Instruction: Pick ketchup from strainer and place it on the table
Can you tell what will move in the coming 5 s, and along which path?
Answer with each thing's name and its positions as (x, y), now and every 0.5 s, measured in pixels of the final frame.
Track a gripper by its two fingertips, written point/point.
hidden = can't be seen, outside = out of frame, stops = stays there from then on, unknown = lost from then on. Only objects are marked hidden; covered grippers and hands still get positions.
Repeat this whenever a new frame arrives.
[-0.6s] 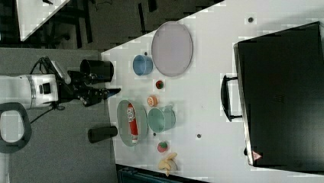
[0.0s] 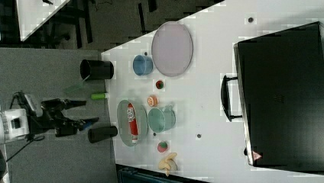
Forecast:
red ketchup bottle: (132, 122) (132, 122) (132, 122) (132, 122) (132, 122) (133, 122) (127, 119) (111, 114) (103, 108) (136, 100) (170, 93)
robot gripper: (99, 119)/(86, 103) (100, 123)/(89, 116) (107, 125)/(97, 123) (120, 125)/(111, 124) (133, 126)/(124, 125) (137, 125)/(129, 125) (132, 122)/(125, 123) (119, 118)/(110, 120) (112, 114)/(103, 116) (143, 110)/(133, 105) (174, 106)/(163, 95)

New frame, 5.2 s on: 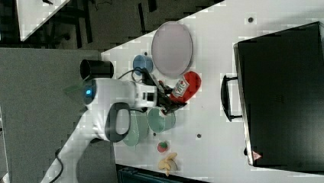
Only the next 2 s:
red ketchup bottle: (183, 90) (198, 97) (205, 101) (206, 103) (207, 104)
robot gripper: (186, 104)/(175, 91) (189, 114)/(179, 99) (171, 115)/(160, 99) (136, 108)/(124, 91) (107, 103)/(94, 85)

